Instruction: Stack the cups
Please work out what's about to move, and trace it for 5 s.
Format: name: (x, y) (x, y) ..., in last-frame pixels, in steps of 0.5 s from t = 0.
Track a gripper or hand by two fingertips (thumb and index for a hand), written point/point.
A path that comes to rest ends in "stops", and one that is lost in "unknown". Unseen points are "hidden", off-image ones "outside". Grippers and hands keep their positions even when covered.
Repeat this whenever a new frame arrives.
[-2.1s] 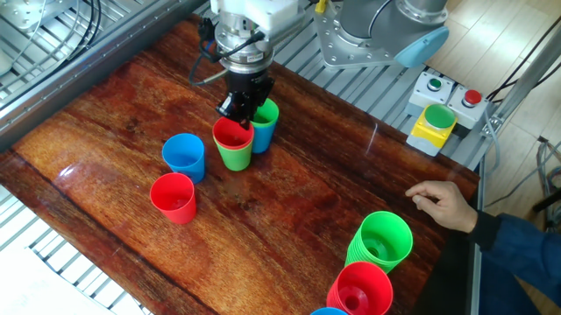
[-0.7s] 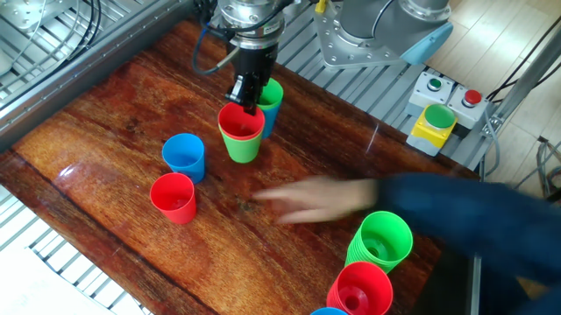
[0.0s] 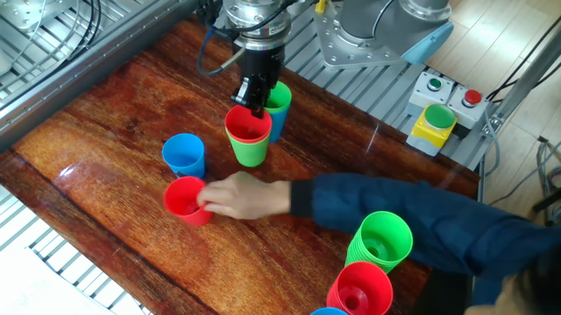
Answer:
red cup nested in green cup: (249, 136) (254, 139) (253, 138) (248, 139) (245, 139) (241, 131) (233, 133) (221, 136) (208, 138) (203, 143) (203, 144)
green cup nested in blue cup: (272, 111) (279, 116) (280, 116) (275, 118) (272, 118) (268, 107) (252, 104) (227, 105) (209, 106) (199, 111) (193, 114)
red cup: (189, 200) (209, 183) stops
human hand: (204, 207)/(198, 201) (222, 193)/(216, 186) (224, 192)/(219, 186) (233, 195)/(227, 189) (276, 204)/(270, 196) (396, 199)/(404, 190) (399, 196)/(408, 192) (400, 195)/(409, 190) stops
gripper: (261, 112)/(260, 112) (267, 116)/(266, 117) (268, 116)/(267, 116) (262, 117)/(262, 117) (260, 119)/(259, 119) (255, 108)/(255, 108) (242, 106)/(242, 107) (227, 110)/(227, 110) (208, 110)/(208, 111) (202, 117)/(202, 117) (199, 118)/(199, 118)

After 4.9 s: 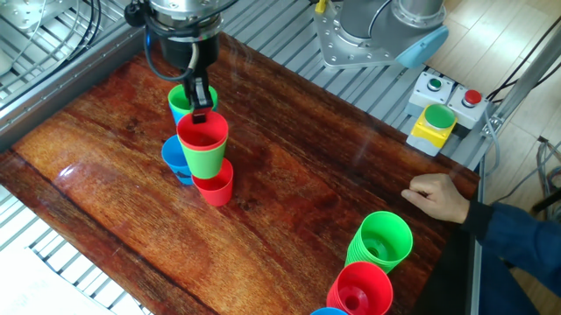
red cup nested in green cup: (203, 144) (201, 144) (201, 144) (201, 145) (201, 146) (201, 147) (203, 146) (208, 142) (215, 138) (221, 134) (223, 131)
green cup nested in blue cup: (195, 114) (188, 116) (187, 118) (186, 119) (186, 121) (186, 122) (188, 121) (194, 116) (202, 110) (209, 106) (214, 102)
human hand: (401, 192)/(411, 189) (404, 190)/(413, 186) (405, 189)/(414, 186) (405, 188)/(414, 185) (405, 188)/(414, 184) (405, 188)/(414, 184) (432, 193)/(429, 187) (474, 205)/(455, 198) (477, 217)/(463, 212) (477, 223)/(465, 219) (477, 227)/(465, 223)
gripper: (199, 118)/(199, 119) (195, 119)/(195, 120) (194, 120)/(194, 121) (194, 122)/(194, 122) (193, 123)/(194, 124) (194, 124)/(194, 124) (196, 123)/(197, 124) (199, 120)/(200, 121) (206, 115)/(207, 115) (215, 110)/(215, 111) (218, 107)/(219, 108)

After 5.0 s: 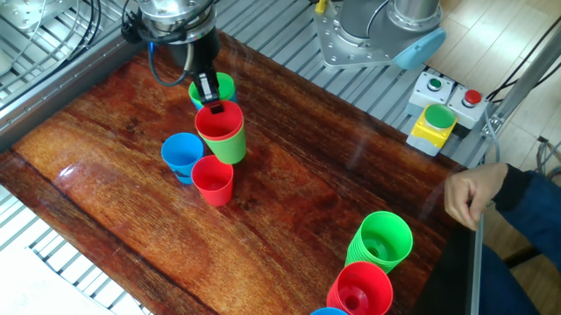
red cup nested in green cup: (223, 131) (221, 126) (202, 128) (197, 137) (195, 144) (193, 149) (194, 151) (195, 152) (195, 153) (193, 154) (190, 155)
green cup nested in blue cup: (214, 102) (214, 95) (192, 96) (185, 105) (182, 111) (178, 117) (178, 120) (179, 121) (180, 122) (179, 123) (176, 124)
human hand: (477, 227)/(465, 223) (433, 199)/(430, 209) (437, 203)/(428, 208) (438, 203)/(430, 206) (439, 202)/(431, 206) (440, 201)/(432, 206) (423, 202)/(415, 203) (337, 204)/(330, 189) (250, 207)/(244, 175) (283, 204)/(276, 180) (346, 201)/(337, 189)
gripper: (218, 107)/(218, 108) (219, 101)/(219, 102) (200, 102)/(200, 102) (190, 112)/(190, 113) (189, 121)/(189, 121) (185, 126)/(186, 126) (186, 128)/(186, 129) (186, 129)/(186, 129) (188, 130)/(188, 131) (187, 130)/(188, 131) (183, 131)/(183, 131)

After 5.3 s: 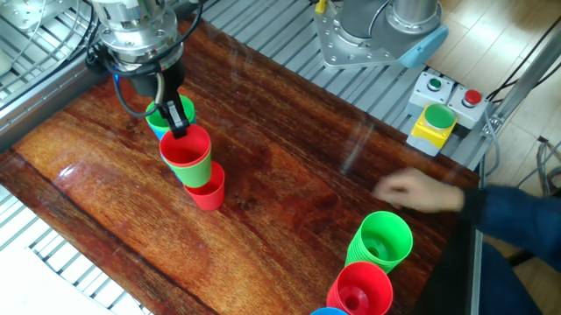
red cup nested in green cup: (188, 156) (189, 157) (190, 158) (190, 159) (191, 160) (192, 160) (192, 159) (192, 158) (192, 159) (196, 164) (208, 182)
green cup nested in blue cup: (174, 124) (175, 125) (176, 127) (176, 128) (177, 129) (177, 129) (177, 129) (177, 129) (177, 129) (176, 133) (169, 145)
human hand: (384, 199)/(373, 194) (389, 202)/(381, 199) (392, 205)/(385, 202) stops

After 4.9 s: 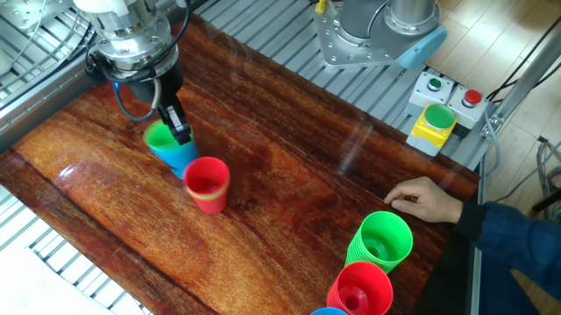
green cup nested in blue cup: (173, 146) (153, 141) (142, 138) (142, 138) (142, 138) (142, 138) (142, 137) (142, 137) (151, 136) (172, 133) (187, 132)
blue cup: (179, 156) (164, 151) (155, 148) (155, 148) (155, 148) (155, 148) (155, 148) (155, 148) (166, 144) (188, 138) (199, 138)
human hand: (392, 205)/(385, 201) (392, 205)/(385, 201) (368, 198)/(362, 191) (309, 180)/(305, 167) (250, 162)/(248, 142) (214, 159)/(212, 136) (192, 154)/(193, 127) (167, 148)/(176, 118) (162, 151)/(169, 115) (190, 149)/(187, 115) (204, 156)/(204, 121)
gripper: (183, 135)/(187, 142) (182, 135)/(186, 142) (170, 136)/(173, 143) (138, 136)/(138, 137) (139, 121)/(138, 122) (139, 113)/(138, 114) (133, 107)/(133, 107) (112, 109)/(112, 109) (101, 116)/(100, 116) (100, 117)/(100, 117) (98, 105)/(97, 106)

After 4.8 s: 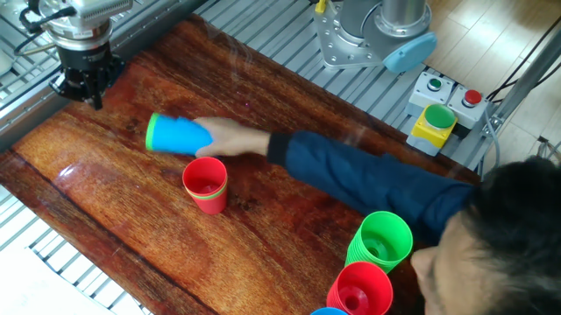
green cup nested in blue cup: (176, 135) (204, 129) (215, 126) stops
blue cup: (192, 138) (210, 137) (217, 136) stops
human hand: (196, 155)/(192, 121) (215, 157)/(221, 121) (247, 145)/(245, 119) (321, 175)/(317, 169) (333, 187)/(330, 183) stops
gripper: (98, 108)/(97, 108) (98, 100)/(97, 101) (131, 96)/(117, 101) (171, 96)/(150, 106) (193, 96)/(166, 112) (204, 98)/(175, 115) (209, 107)/(181, 123) (209, 116)/(182, 133) (211, 123)/(185, 138) (209, 129)/(188, 141) (200, 135)/(200, 136)

